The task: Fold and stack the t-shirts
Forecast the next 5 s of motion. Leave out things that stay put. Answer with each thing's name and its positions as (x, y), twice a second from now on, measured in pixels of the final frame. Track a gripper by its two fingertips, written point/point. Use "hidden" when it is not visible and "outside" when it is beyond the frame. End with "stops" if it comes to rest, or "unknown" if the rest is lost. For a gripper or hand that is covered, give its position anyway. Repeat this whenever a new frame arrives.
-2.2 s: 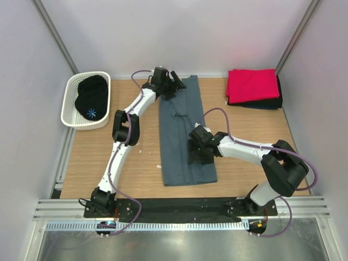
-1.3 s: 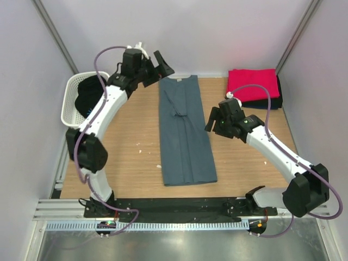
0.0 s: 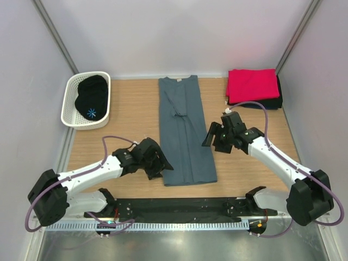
grey-blue t-shirt: (184, 133) (184, 133) (184, 133) (184, 133) (184, 133) (183, 134) (183, 134) (182, 126) (181, 118) (181, 116) (181, 114)
robot's left gripper: (163, 175)/(172, 168) (159, 183)/(168, 177) (165, 183)/(173, 178) (163, 183)/(171, 178) (164, 183)/(167, 182) (165, 183)/(165, 183) (158, 183)/(158, 182) (158, 164)/(159, 164) (159, 138)/(159, 138) (158, 133)/(159, 133) (159, 125)/(159, 124)
robot's right gripper: (203, 145)/(215, 149) (213, 166)/(223, 170) (215, 177)/(223, 181) (212, 176)/(220, 180) (212, 177)/(218, 180) (214, 179)/(214, 179) (213, 178)/(213, 178) (206, 157)/(206, 157) (199, 136)/(199, 136) (199, 126)/(199, 126) (196, 120)/(196, 120)

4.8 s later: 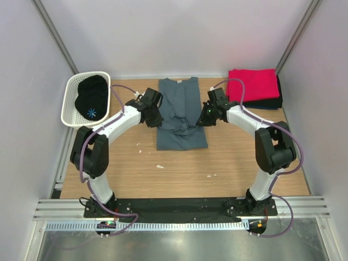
robot's left gripper: (160, 125)/(160, 125) (159, 121)/(159, 121) (160, 121)/(160, 121) (160, 117)/(160, 117) (161, 114)/(162, 114) (153, 112)/(168, 107) (140, 124)/(157, 117) (139, 152)/(152, 145) (139, 154)/(152, 146) (143, 151)/(155, 144) (154, 138)/(162, 133)
robot's right gripper: (198, 124)/(198, 124) (196, 119)/(196, 119) (196, 119)/(196, 119) (196, 115)/(196, 115) (196, 113)/(196, 113) (192, 107)/(201, 109) (184, 114)/(194, 116) (174, 128)/(179, 128) (168, 113)/(174, 113) (173, 92)/(179, 92) (175, 106)/(180, 106)

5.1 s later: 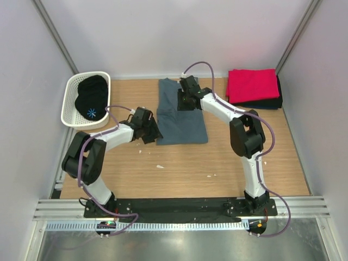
grey-blue t-shirt: (181, 112) (182, 111) (181, 111) (181, 111) (181, 111) (181, 111) (180, 116) (178, 137) (174, 149) stops
robot's left gripper: (155, 140)/(162, 136) (157, 142)/(160, 140) (154, 146)/(157, 144) (152, 136)/(162, 132) (156, 141)/(163, 138) (158, 140)/(162, 139) (159, 145)/(159, 145) (151, 170)/(152, 170) (146, 181)/(147, 181) (140, 186)/(148, 182) (141, 187)/(149, 183)
robot's right gripper: (179, 109)/(183, 109) (192, 112)/(196, 113) (192, 112)/(196, 112) (199, 116)/(210, 117) (202, 136)/(212, 138) (204, 136)/(209, 137) (208, 141)/(208, 141) (208, 170)/(208, 170) (205, 180)/(205, 180) (199, 177)/(206, 179) (202, 179)/(209, 181)

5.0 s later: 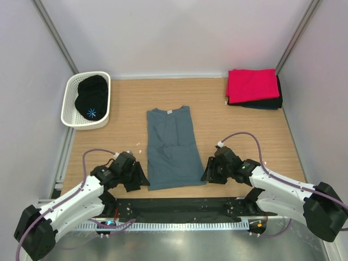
grey-blue t-shirt: (173, 150) (173, 150) (172, 147) (170, 138) (169, 131) (169, 129) (168, 128) (168, 125) (169, 120) (169, 117) (169, 116)
robot's left gripper: (141, 188)/(149, 183) (147, 187)/(151, 185) (147, 181)/(147, 181) (144, 157)/(145, 156) (140, 146)/(140, 146) (140, 135)/(141, 135) (141, 127)/(141, 127) (143, 115)/(144, 115) (145, 109)/(145, 109) (139, 105)/(149, 100) (143, 94)/(144, 94)
robot's right gripper: (202, 180)/(209, 181) (200, 180)/(205, 181) (203, 179)/(203, 179) (197, 156)/(197, 156) (198, 138)/(198, 138) (196, 130)/(196, 130) (193, 124)/(193, 124) (189, 112)/(189, 112) (188, 108)/(188, 108) (181, 94)/(189, 97) (182, 93)/(185, 93)

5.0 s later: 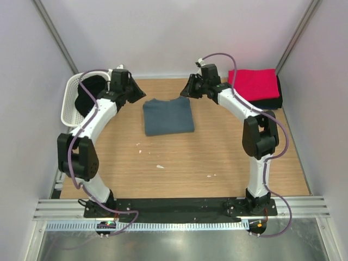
grey-blue t-shirt: (169, 116) (169, 115) (169, 115) (169, 115) (169, 115) (169, 115) (169, 115) (184, 108) (214, 92) (230, 86) (239, 80)
robot's left gripper: (145, 95)/(145, 94) (150, 106)/(151, 106) (148, 104)/(148, 104) (141, 98)/(154, 91) (127, 99)/(144, 90) (124, 129)/(140, 121) (119, 137)/(136, 127) (115, 145)/(131, 134) (109, 148)/(127, 137) (108, 152)/(126, 140) (109, 152)/(126, 141)
robot's right gripper: (182, 94)/(184, 95) (182, 104)/(183, 104) (184, 104)/(185, 104) (180, 92)/(193, 94) (184, 103)/(198, 105) (183, 110)/(195, 113) (185, 112)/(189, 113) (196, 98)/(197, 98) (228, 79)/(228, 79) (243, 71)/(243, 71) (253, 65)/(253, 65)

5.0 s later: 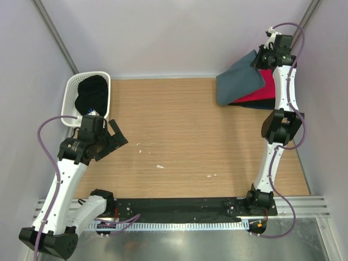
grey-blue t-shirt: (239, 79) (239, 77) (240, 70) (242, 66) (249, 76) (253, 81) (254, 81) stops
robot's left gripper: (109, 152)/(126, 141) (109, 155)/(127, 144) (113, 157)/(130, 146) (115, 156)/(132, 145) (116, 156)/(133, 144) (119, 156)/(136, 144) (120, 151)/(136, 140) (119, 149)/(135, 138) (117, 147)/(134, 136) (110, 127)/(129, 119) (109, 152)/(126, 143)
robot's right gripper: (252, 65)/(252, 65) (249, 61)/(249, 61) (249, 53)/(249, 53) (251, 52)/(251, 52) (264, 61)/(264, 61) (266, 71)/(283, 74) (284, 40)/(289, 40) (270, 85)/(270, 85) (272, 82)/(278, 83) (280, 60)/(304, 67) (245, 140)/(259, 152)

